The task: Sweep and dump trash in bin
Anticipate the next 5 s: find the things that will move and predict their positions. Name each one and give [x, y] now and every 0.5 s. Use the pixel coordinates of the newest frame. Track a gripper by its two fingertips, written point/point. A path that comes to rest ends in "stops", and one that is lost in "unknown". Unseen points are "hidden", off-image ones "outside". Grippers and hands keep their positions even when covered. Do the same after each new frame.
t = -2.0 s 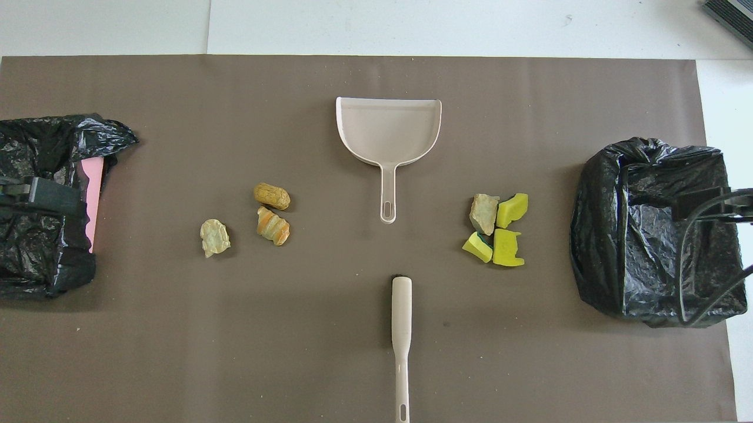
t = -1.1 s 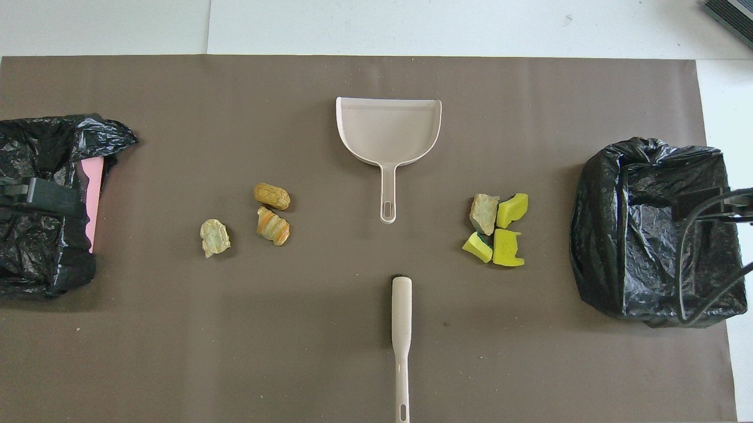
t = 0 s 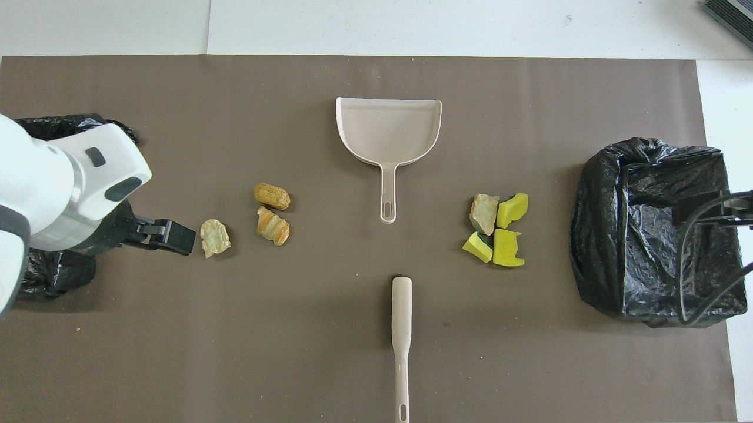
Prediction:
beige hand brush: [401, 347] [401, 347] [401, 347] [401, 347] [401, 347] [401, 347] [401, 347] [401, 347] [402, 350] [345, 322] [258, 288]
robot's left gripper: [183, 246]/[121, 238] [280, 300]/[223, 291] [354, 342]/[301, 336] [401, 361]/[353, 355] [415, 377]/[369, 369] [427, 389]/[382, 384] [415, 387]/[390, 384] [414, 387]/[390, 384] [407, 387]/[394, 386] [355, 360]/[340, 360] [265, 323]/[249, 326]
robot's right gripper: [751, 220]/[678, 217] [750, 220]/[678, 217] [751, 220]/[679, 217] [751, 220]/[679, 217] [751, 220]/[679, 217] [751, 220]/[679, 217] [751, 220]/[679, 217] [751, 220]/[679, 217] [751, 220]/[679, 217] [751, 220]/[679, 217] [719, 218]/[648, 221]

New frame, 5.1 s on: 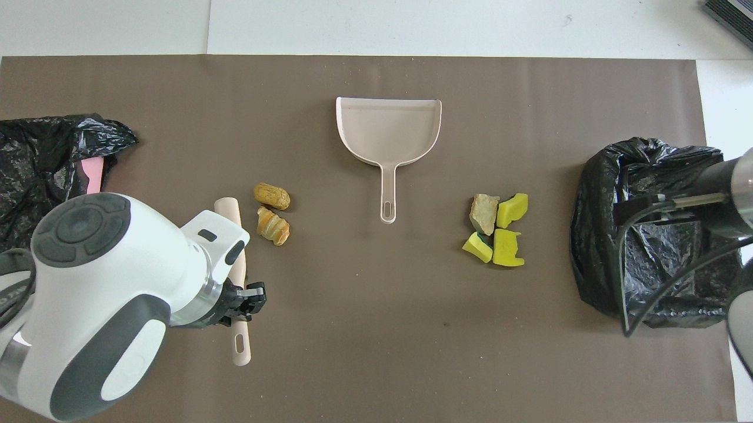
beige dustpan: [388, 143] [388, 143] [388, 143] [387, 142] [389, 135] [393, 180] [374, 221] [365, 229] stops
beige hand brush: [234, 278] [177, 288] [201, 299] [234, 303] [239, 307] [205, 299] [202, 268] [219, 244] [237, 232] [309, 251] [330, 257]
golden-brown nugget: [272, 196] [272, 196] [272, 196] [272, 196] [272, 196] [272, 196] [272, 196] [272, 196] [272, 196] [340, 215] [369, 214]
orange-striped pastry piece: [273, 226] [273, 226] [273, 226] [273, 226] [273, 226] [273, 226] [273, 226] [276, 227] [282, 230] [343, 252] [369, 249]
pale yellow pastry piece: hidden [214, 237] [216, 237] [223, 235] [228, 237] [228, 240] [231, 239] [241, 238] [256, 237] [320, 253] [353, 257]
robot's left gripper: [243, 312]/[228, 317] [192, 315]/[178, 322] [213, 321]/[200, 329] [271, 325]/[260, 333] [267, 329]/[255, 337] [217, 317]/[205, 326] [222, 298]/[211, 305] [225, 258]/[213, 262] [235, 261]/[222, 261] [313, 284]/[301, 284] [348, 293]/[335, 294]
robot's right gripper: [673, 207]/[607, 214] [463, 187]/[414, 189] [415, 180]/[372, 179] [405, 183]/[380, 183] [413, 172]/[399, 176] [449, 202]/[441, 214] [425, 233]/[421, 247] [417, 236]/[414, 249] stops

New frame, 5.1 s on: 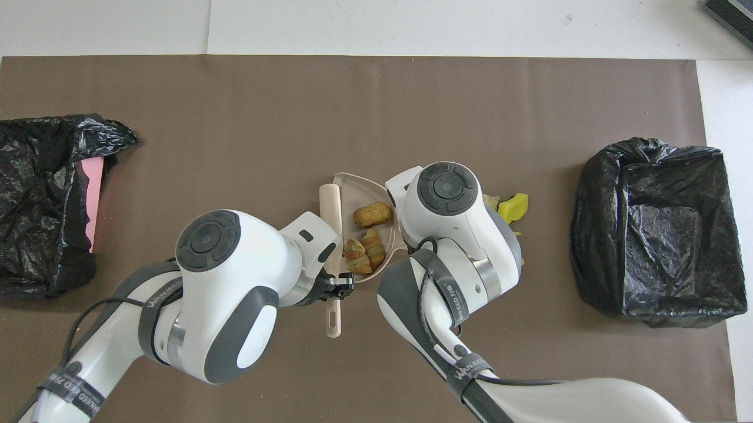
beige dustpan: [365, 229] [367, 228] [372, 226] [371, 228] [371, 227] [375, 225] [391, 218] [501, 207] [637, 206] [730, 210] [752, 231]
beige hand brush: [332, 257] [301, 295] [290, 322] [276, 296] [310, 295] [317, 311] [324, 333] [339, 360] [360, 375] [365, 381] [367, 376]
golden-brown nugget: [372, 214] [373, 213] [377, 211] [376, 211] [377, 211] [381, 209] [398, 202] [509, 191] [647, 190] [737, 191] [709, 214]
orange-striped pastry piece: [372, 248] [372, 248] [375, 246] [375, 247] [376, 246] [379, 245] [395, 238] [504, 231] [637, 233] [730, 236] [738, 252]
pale yellow pastry piece: [356, 257] [311, 245] [296, 241] [302, 241] [322, 239] [337, 237] [361, 228] [468, 217] [600, 217] [690, 222] [703, 254]
robot's left gripper: [343, 292]/[330, 293] [312, 329]/[298, 333] [313, 370]/[299, 374] [276, 319]/[264, 323] [333, 329]/[320, 329] [346, 339]/[333, 338] [330, 364]/[315, 366] [370, 407]/[356, 411] [381, 420]/[368, 422] [373, 413]/[360, 414] [374, 407]/[356, 409]
robot's right gripper: [418, 239]/[414, 252] [421, 237]/[417, 251] [424, 235]/[420, 249] [424, 235]/[420, 249] [424, 235]/[420, 249] [424, 235]/[420, 249] [440, 228]/[437, 242] [550, 206]/[545, 222] [721, 221]/[716, 238] outside outside

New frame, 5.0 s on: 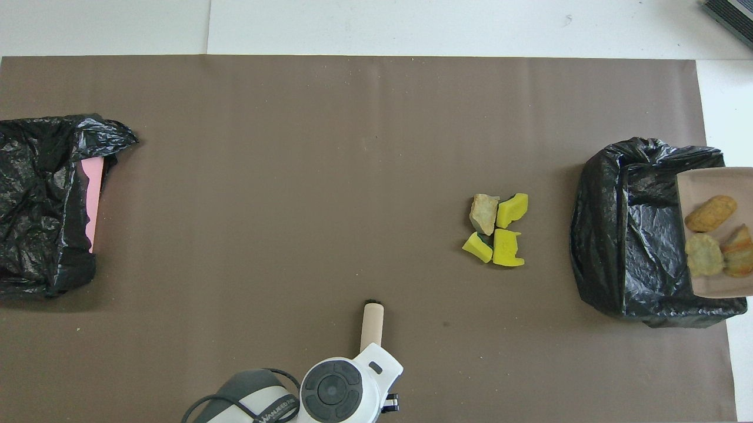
beige dustpan: [752, 231] [752, 233] [752, 221] [726, 202] [612, 180] [487, 167] [399, 167] [369, 164] [361, 172] stops
golden-brown nugget: [711, 214] [641, 232] [640, 233] [640, 233] hidden hidden [640, 233] stops
orange-striped pastry piece: [739, 251] [682, 267] [681, 267] [681, 267] hidden hidden [681, 267] stops
pale yellow pastry piece: [704, 254] [656, 272] [655, 273] [655, 273] hidden hidden [655, 273] stops
robot's left gripper: [374, 408]/[356, 409] [388, 396]/[351, 400] [335, 326]/[281, 328] [246, 260]/[183, 259] [168, 207]/[98, 203] [129, 199]/[60, 201] [121, 206]/[52, 210] [122, 209]/[52, 213] [122, 210]/[52, 213] [109, 208]/[39, 213] [118, 211]/[49, 216]
robot's right gripper: outside outside outside outside [690, 210]/[677, 226] [522, 224]/[505, 231] [416, 218]/[399, 218] [370, 211]/[355, 211] [371, 214]/[357, 214] [380, 219]/[348, 218] [414, 226]/[365, 229]

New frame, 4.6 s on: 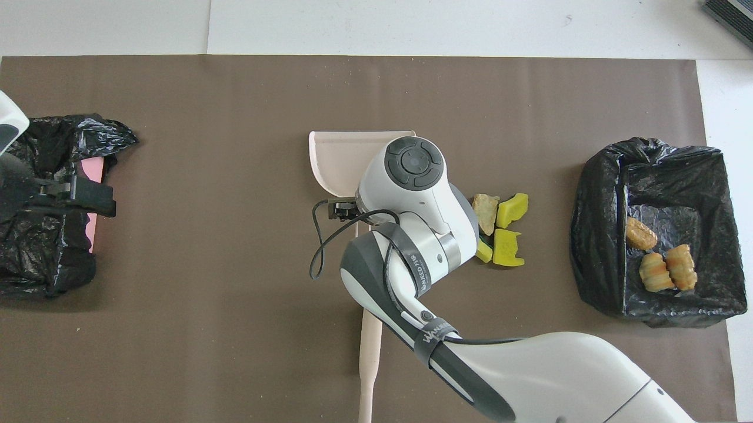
beige dustpan: [362, 177] [362, 177] [362, 177] [362, 177] [363, 177] [366, 177] [368, 175] [365, 174] [359, 189] [368, 221] [369, 241]
beige hand brush: [368, 375] [368, 375] [368, 375] [368, 375] [368, 375] [368, 375] [370, 376] [381, 380] [433, 370] [544, 318] [570, 257]
robot's left gripper: [108, 207]/[38, 213] [129, 210]/[63, 215] [244, 208]/[188, 208] [341, 210]/[296, 206] [379, 228]/[336, 224] [385, 230]/[346, 228] [368, 220]/[354, 218] [348, 219]/[334, 213] [306, 227]/[299, 215] [305, 237]/[304, 224] [307, 254]/[308, 240]
robot's right gripper: [385, 217]/[345, 217] [429, 242]/[377, 246] [421, 339]/[367, 341] [401, 395]/[352, 394] [392, 410]/[346, 408] [385, 406]/[353, 405] [374, 406]/[362, 406] [389, 413]/[376, 413] [428, 410]/[414, 411] [564, 351]/[549, 353] [586, 275]/[573, 278]

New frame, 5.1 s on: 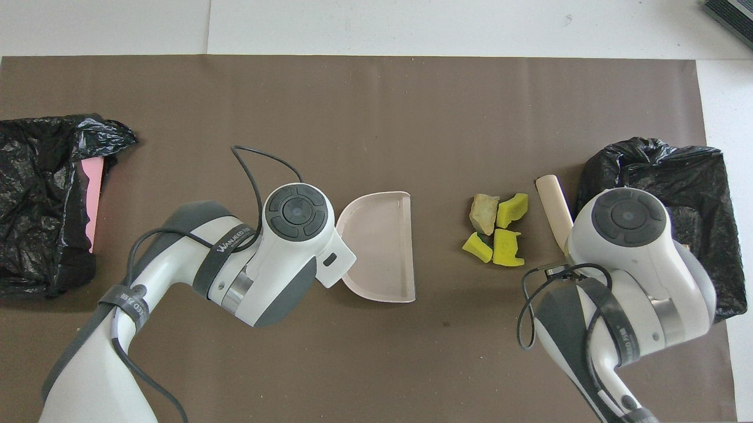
beige hand brush: [568, 243] [545, 246] [492, 248] [462, 245] [487, 242] [454, 256] [427, 267] [457, 276] [450, 281] [409, 294] [439, 307]
tan chunk: [484, 213] [484, 213] [445, 216] [422, 219] [443, 208] [416, 214] [375, 221] [370, 220] [370, 220] [356, 227] [355, 226]
curved yellow sponge piece: [512, 210] [511, 211] [464, 213] [437, 212] [458, 198] [431, 205] [395, 214] [420, 224] [417, 234] [381, 243] [381, 242]
yellow and green sponge piece: [478, 247] [478, 247] [447, 255] [413, 274] [408, 280] [402, 288] [398, 293] [398, 295] [397, 295] [374, 290] [372, 287]
notched yellow sponge piece: [507, 248] [507, 248] [469, 251] [436, 257] [431, 259] [421, 262] [404, 271] [410, 251] [403, 250] [369, 261] [366, 259]
robot's left gripper: [304, 254]/[304, 239] [298, 255]/[298, 234] [297, 256]/[297, 241] [297, 255]/[296, 240] [296, 254]/[296, 240] [289, 267]/[288, 253] stops
robot's right gripper: [585, 270]/[572, 274] [561, 268]/[549, 271] [505, 274]/[494, 276] [469, 273]/[457, 275] [515, 262]/[503, 265] [471, 281]/[460, 284] [429, 294]/[418, 296] [485, 303]/[473, 306] [468, 310]/[457, 314] [417, 324]/[405, 326] [454, 337]/[442, 340]

